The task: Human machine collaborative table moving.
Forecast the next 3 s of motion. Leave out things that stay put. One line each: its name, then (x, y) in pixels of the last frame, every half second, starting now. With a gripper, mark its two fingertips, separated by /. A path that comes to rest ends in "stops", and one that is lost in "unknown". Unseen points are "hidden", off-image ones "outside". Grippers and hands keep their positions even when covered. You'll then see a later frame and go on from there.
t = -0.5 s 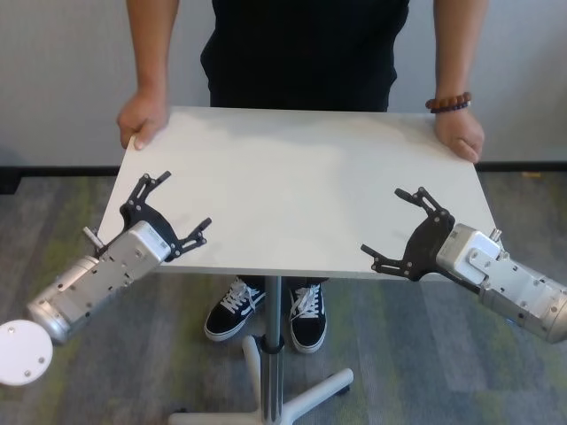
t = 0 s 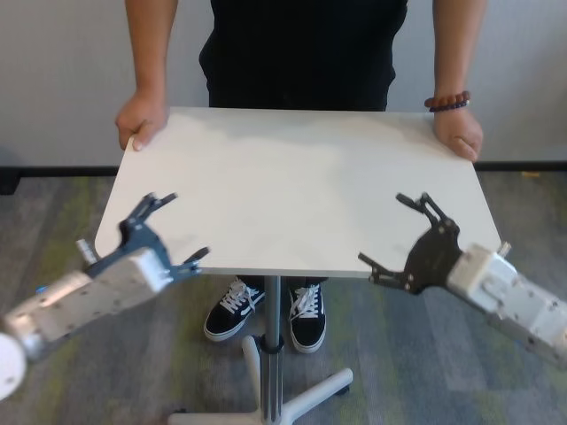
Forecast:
left gripper: (175, 196)/(207, 250) (154, 179)/(192, 236) (134, 162)/(177, 222) (121, 162)/(167, 221) (115, 164)/(162, 222) stops
right gripper: (398, 197)/(361, 256) (391, 186)/(351, 247) (384, 175)/(340, 237) (385, 173)/(339, 234) stops

